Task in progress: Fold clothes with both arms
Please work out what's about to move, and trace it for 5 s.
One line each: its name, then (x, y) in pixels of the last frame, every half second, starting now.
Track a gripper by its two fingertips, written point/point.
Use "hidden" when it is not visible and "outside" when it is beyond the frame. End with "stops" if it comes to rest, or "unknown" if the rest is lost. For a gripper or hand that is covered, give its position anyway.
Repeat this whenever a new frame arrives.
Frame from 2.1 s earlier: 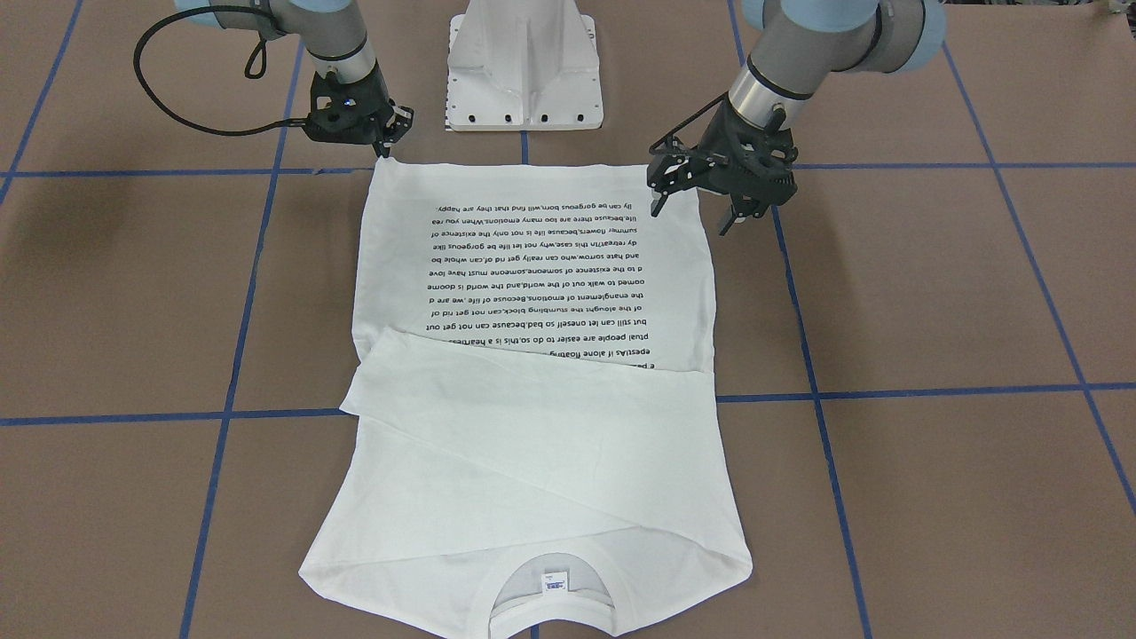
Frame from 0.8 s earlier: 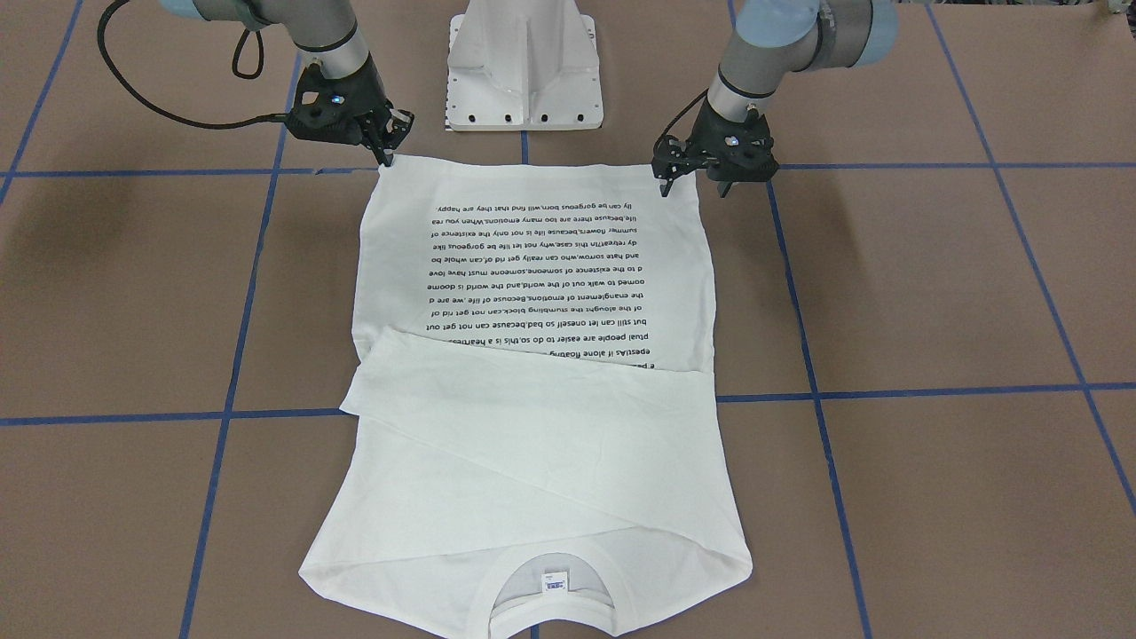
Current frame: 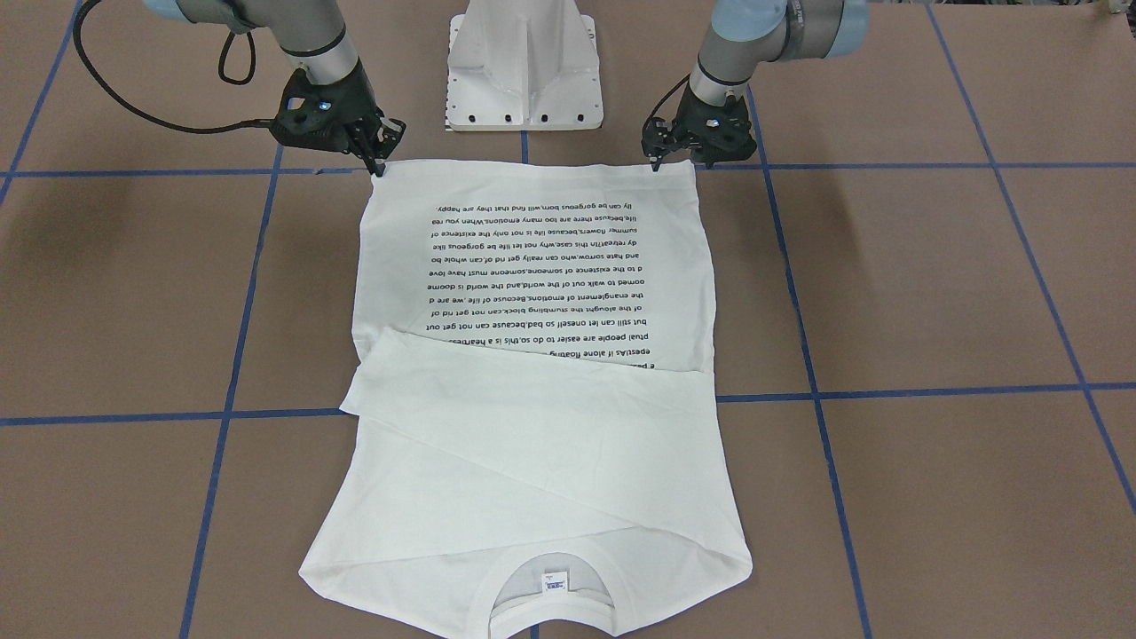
robot's left gripper: (703, 167)/(654, 170) (709, 176)/(660, 179) (711, 179)/(662, 183) (707, 180)/(664, 183) (702, 180)/(667, 183) (691, 180)/(667, 182) (688, 180)/(669, 181) (682, 179)/(670, 180) (664, 171)/(662, 171) (664, 143)/(662, 143) (667, 139)/(666, 139)
robot's right gripper: (380, 174)/(378, 174) (378, 176)/(376, 176) (376, 178)/(374, 177) (375, 178)/(374, 178) (375, 179)/(373, 179) (374, 180)/(372, 180) (374, 180)/(373, 180) (373, 181)/(372, 181) (371, 184)/(369, 184) (367, 179)/(366, 179) (357, 168)/(355, 168)

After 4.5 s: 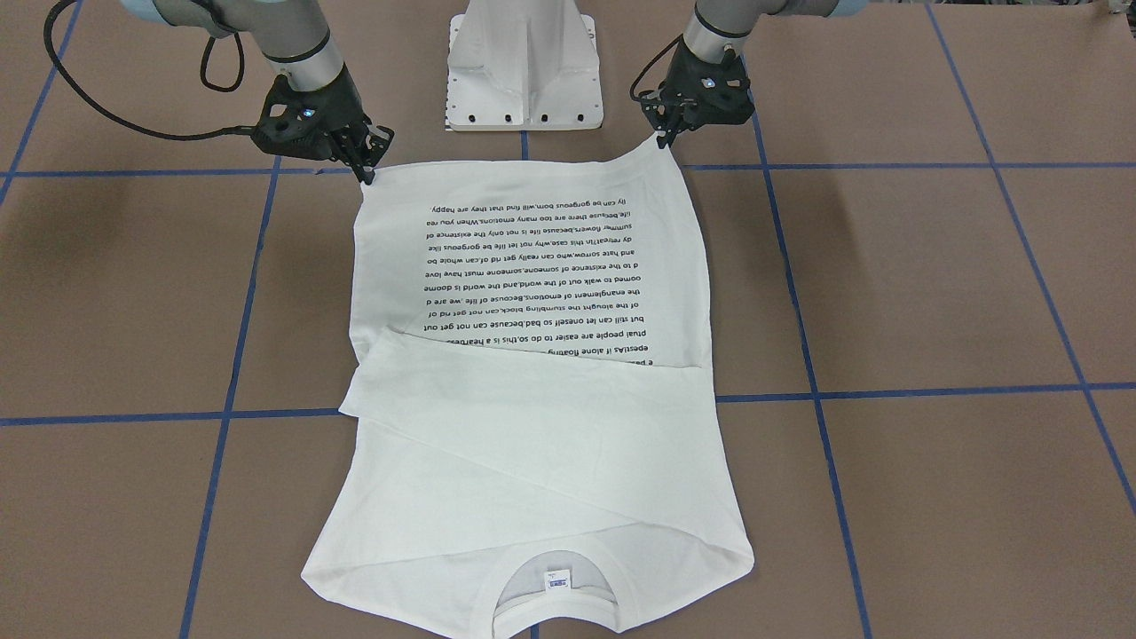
white printed T-shirt: (533, 401) (533, 390) (534, 376) (531, 322) (526, 292) (522, 267) (526, 314) (529, 343) (530, 347) stops
robot's left gripper: (664, 142)/(663, 142) (667, 139)/(666, 139) (655, 101)/(653, 101) (646, 62)/(644, 62) outside (653, 64)/(651, 63) (707, 159)/(705, 159) (724, 224)/(722, 225) (746, 302)/(744, 303) (749, 339)/(747, 339) (746, 361)/(744, 361)
robot's right gripper: (367, 178)/(365, 178) (356, 168)/(354, 168) (357, 138)/(355, 138) (350, 50)/(348, 50) outside (342, 78)/(340, 78) (327, 195)/(325, 195) (322, 281)/(321, 281) (315, 349)/(314, 349) (318, 380)/(317, 380) (327, 411)/(325, 411)

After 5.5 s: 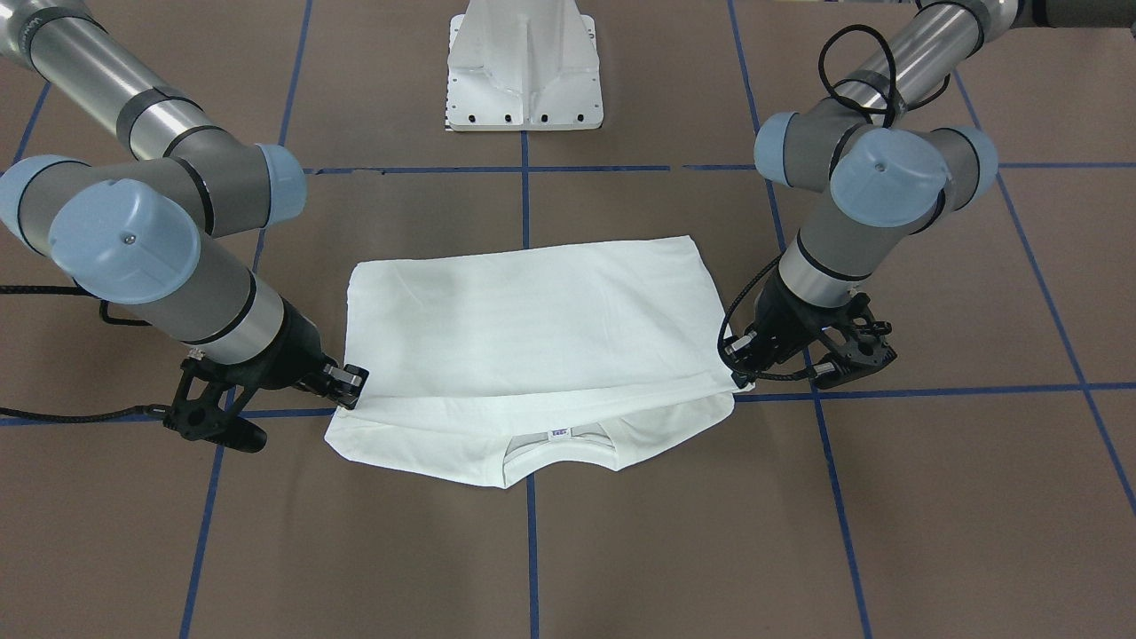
white printed T-shirt: (531, 355) (531, 355) (532, 355) (533, 355) (533, 355) (533, 355) (533, 355) (523, 351) (508, 344) (474, 319) (419, 275)
robot's left gripper: (741, 383)/(739, 383) (746, 385)/(730, 390) (762, 371)/(704, 387) stops
robot's right gripper: (351, 401)/(349, 401) (370, 397)/(357, 394) (401, 371)/(344, 364) (397, 285)/(337, 281) (388, 304)/(330, 296) (397, 293)/(339, 286) (394, 286)/(347, 280) (381, 279)/(367, 278) (340, 253)/(338, 253) (291, 198)/(290, 198) (320, 92)/(319, 92)

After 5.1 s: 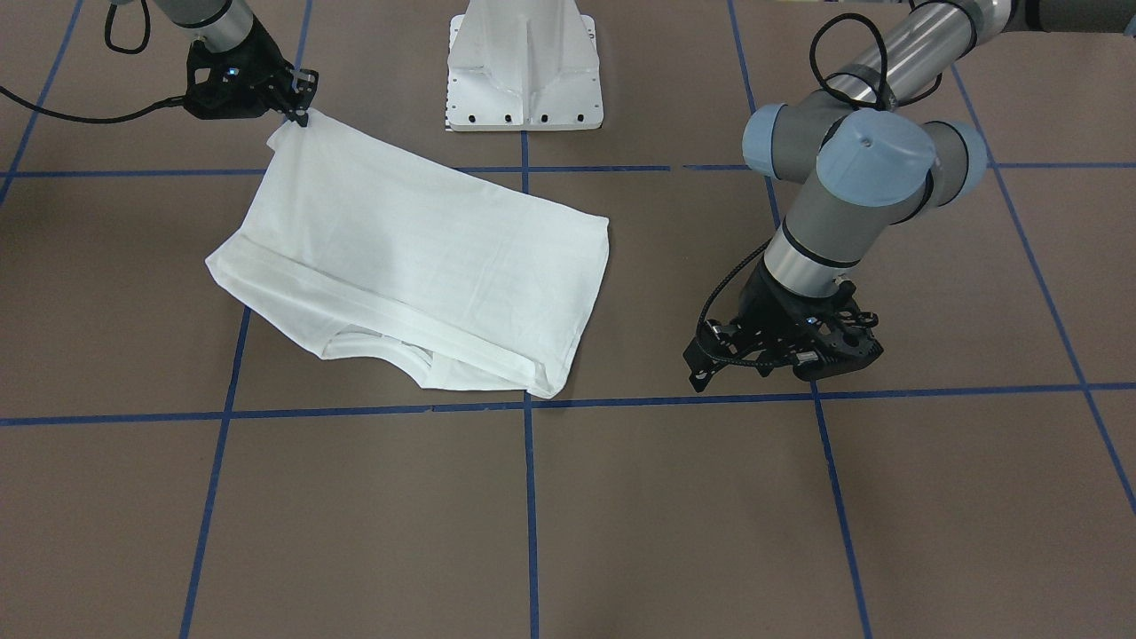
white printed T-shirt: (410, 268) (409, 244) (408, 220) (408, 215) (408, 215) (408, 215) (408, 215) (409, 216) (411, 219) (413, 223) (458, 272)
robot's left gripper: (755, 373)/(695, 385) (741, 369)/(681, 379) (706, 350)/(645, 355) (648, 290)/(590, 295) (600, 217)/(548, 230) (594, 213)/(546, 227) (597, 214)/(552, 228) (586, 218)/(556, 226) (567, 218)/(565, 219) (580, 239)/(578, 239) (629, 307)/(627, 307)
robot's right gripper: (326, 79)/(325, 79) (366, 55)/(352, 58) (401, 82)/(350, 98) (379, 134)/(318, 149) (372, 144)/(310, 162) (377, 150)/(314, 168) (376, 153)/(314, 170) (373, 154)/(311, 171) (372, 155)/(309, 172) (365, 159)/(302, 175) (356, 167)/(293, 182)

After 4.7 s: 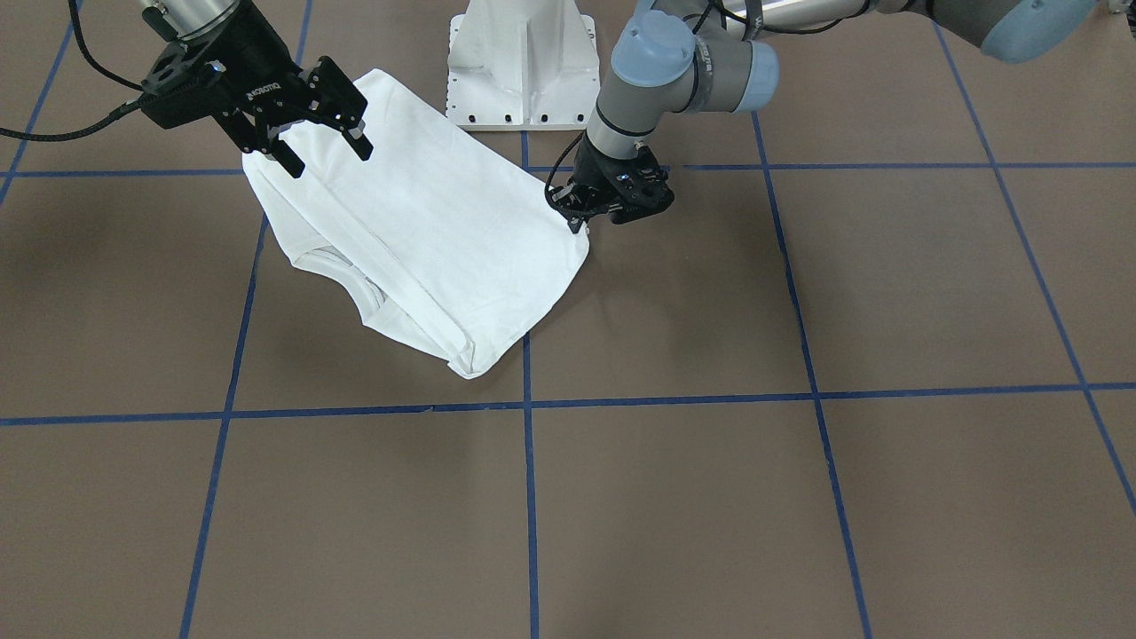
white printed T-shirt: (414, 224) (480, 296) (501, 339) (517, 379) (523, 391) stops
robot's left gripper: (595, 258)/(593, 258) (642, 338)/(640, 338) (643, 433)/(641, 433) (639, 499)/(637, 500) (647, 511)/(624, 514) (698, 529)/(632, 538) (741, 502)/(673, 509) (732, 368)/(663, 361) (703, 303)/(638, 290) (712, 290)/(650, 279) (724, 294)/(663, 284)
robot's right gripper: (361, 161)/(298, 177) (355, 170)/(291, 185) (356, 180)/(292, 193) (357, 179)/(293, 193) (354, 185)/(290, 197) (351, 203)/(286, 213) (381, 245)/(312, 248) (414, 294)/(341, 291) (460, 322)/(391, 319) (480, 305)/(417, 303) (477, 302)/(416, 299)

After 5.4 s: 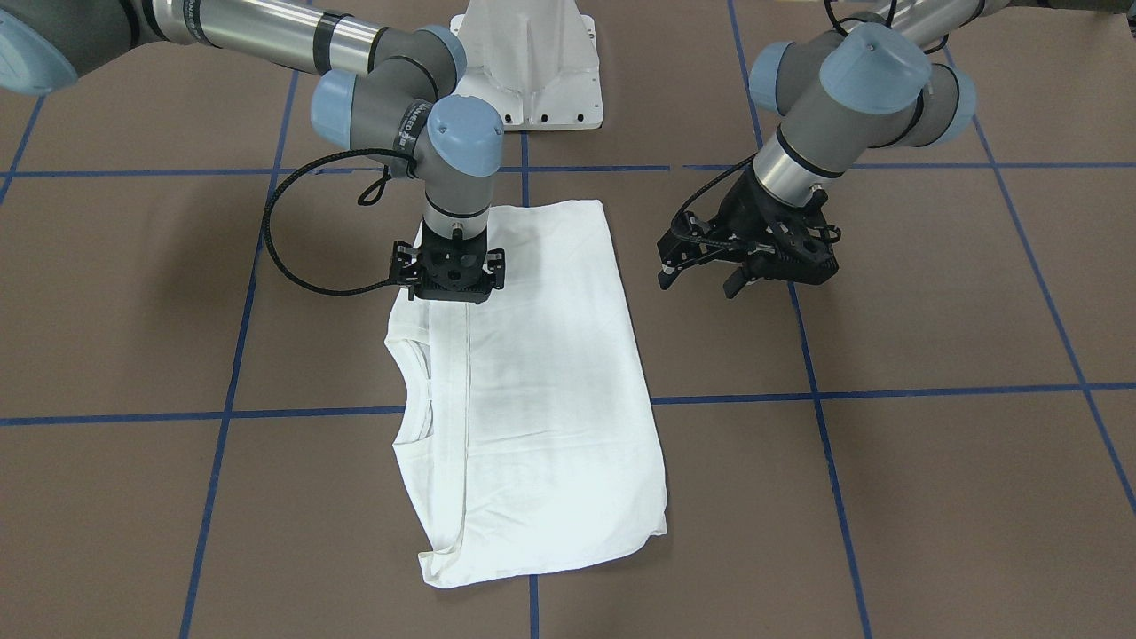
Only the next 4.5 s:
robot's left gripper: (724, 295)/(663, 286) (722, 296)/(662, 287) (721, 299)/(661, 290) (719, 309)/(660, 301) (718, 314)/(659, 305) (716, 315)/(657, 305) (707, 310)/(649, 302) (652, 262)/(600, 263) (623, 216)/(575, 228) (613, 194)/(569, 210)
robot's right gripper: (473, 300)/(412, 297) (464, 301)/(404, 297) (462, 298)/(401, 294) (452, 295)/(391, 290) (434, 301)/(372, 297) (380, 297)/(315, 295) (377, 278)/(309, 279) (396, 241)/(326, 247) (408, 228)/(339, 236) (407, 227)/(337, 235)

